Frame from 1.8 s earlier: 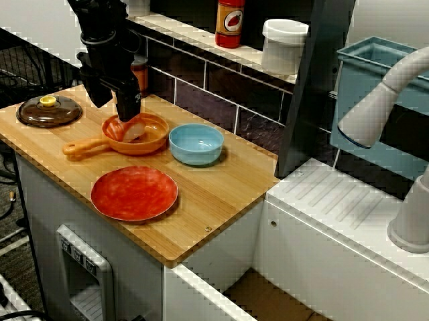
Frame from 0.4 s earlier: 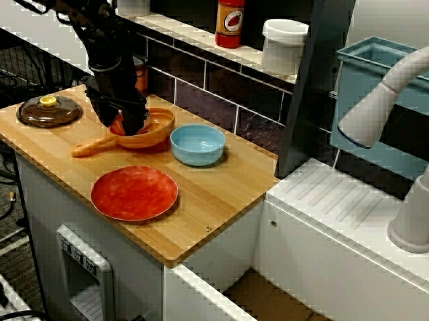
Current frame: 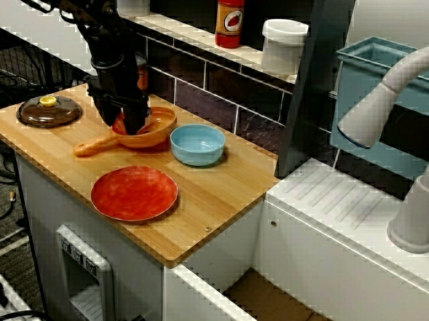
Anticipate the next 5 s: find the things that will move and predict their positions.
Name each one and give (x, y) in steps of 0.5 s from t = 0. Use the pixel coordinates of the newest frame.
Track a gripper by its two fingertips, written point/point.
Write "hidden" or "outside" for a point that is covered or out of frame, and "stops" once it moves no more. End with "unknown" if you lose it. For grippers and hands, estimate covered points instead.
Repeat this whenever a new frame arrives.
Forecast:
salmon sushi piece: (131, 123) (117, 105) (115, 89) (129, 113) (139, 134) (143, 151) (144, 160) (145, 168) (147, 177) (148, 181) (148, 183)
orange frying pan: (136, 130) (129, 136) stops
black robot gripper: (111, 124)/(133, 132) (96, 110)/(119, 116) (90, 94)/(113, 100) (102, 119)/(121, 132) (111, 137)/(129, 153) (116, 154)/(134, 172) (115, 157)/(134, 176) (113, 156)/(134, 177) (110, 155)/(133, 179) (91, 135)/(114, 153) (77, 124)/(100, 140)

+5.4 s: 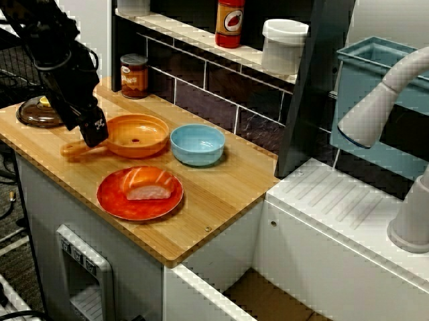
orange frying pan: (127, 137) (127, 137) (127, 137) (127, 137) (126, 137) (122, 134) (116, 121) (101, 102) (89, 83) (93, 73) (101, 63)
black robot gripper: (72, 128)/(96, 145) (74, 131)/(97, 148) (75, 135)/(98, 152) (75, 139)/(99, 158) (77, 144)/(97, 161) (78, 145)/(92, 157) (70, 131)/(84, 142) (56, 114)/(70, 124) (46, 101)/(60, 110) (50, 94)/(64, 103) (58, 87)/(72, 96)

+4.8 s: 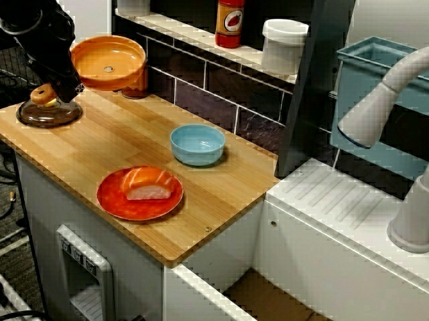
orange frying pan: (100, 68) (104, 55) (109, 37) (119, 39) (126, 41) (134, 40) (136, 35) (136, 25) (135, 17) (131, 23) (126, 44)
black robot gripper: (56, 92)/(70, 100) (60, 79)/(74, 89) (67, 66)/(81, 75) (71, 67)/(85, 75) (74, 66)/(88, 76) (79, 60)/(95, 68) (82, 51)/(97, 58) (85, 38)/(99, 45) (89, 33)/(103, 39) (84, 40)/(99, 48) (79, 59)/(93, 68)

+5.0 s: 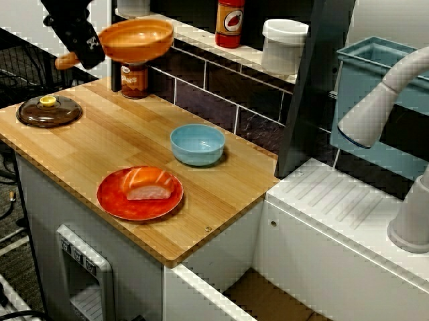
orange frying pan: (126, 44) (125, 63) (124, 77) (125, 82) (126, 85) (127, 90) (127, 96) (126, 109) (123, 120) (122, 126) (120, 134)
black robot gripper: (79, 59)/(93, 68) (77, 76)/(91, 85) (77, 89)/(92, 98) (78, 95)/(93, 104) (80, 97)/(94, 107) (81, 102)/(95, 112) (81, 109)/(95, 118) (80, 121)/(94, 132) (78, 132)/(92, 143) (77, 138)/(91, 149) (74, 135)/(95, 153)

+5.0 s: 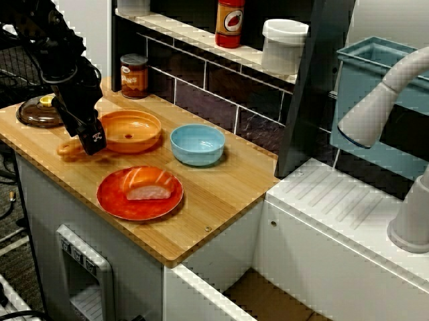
black robot gripper: (74, 135)/(95, 153) (57, 122)/(79, 139) (40, 110)/(63, 124) (25, 98)/(47, 112) (19, 92)/(41, 105) (21, 89)/(43, 101) (27, 88)/(47, 99) (32, 90)/(52, 102) (36, 94)/(56, 106) (38, 100)/(57, 111) (41, 102)/(55, 110)

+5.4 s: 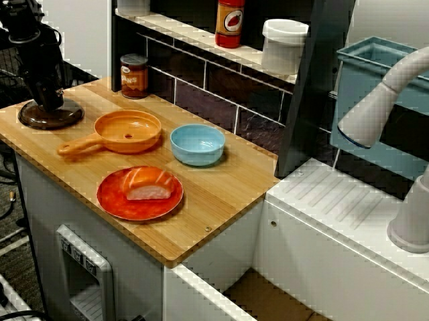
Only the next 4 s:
tinted lid with yellow knob: (51, 114) (49, 110) (54, 105) (67, 102) (85, 106) (103, 111) (115, 115) (120, 118) (124, 121)
black robot gripper: (44, 104)/(53, 110) (42, 100)/(51, 106) (47, 96)/(56, 101) (60, 94)/(68, 99) (78, 98)/(86, 103) (96, 103)/(104, 108) (108, 107)/(117, 112) (113, 110)/(122, 115) (117, 112)/(126, 118)

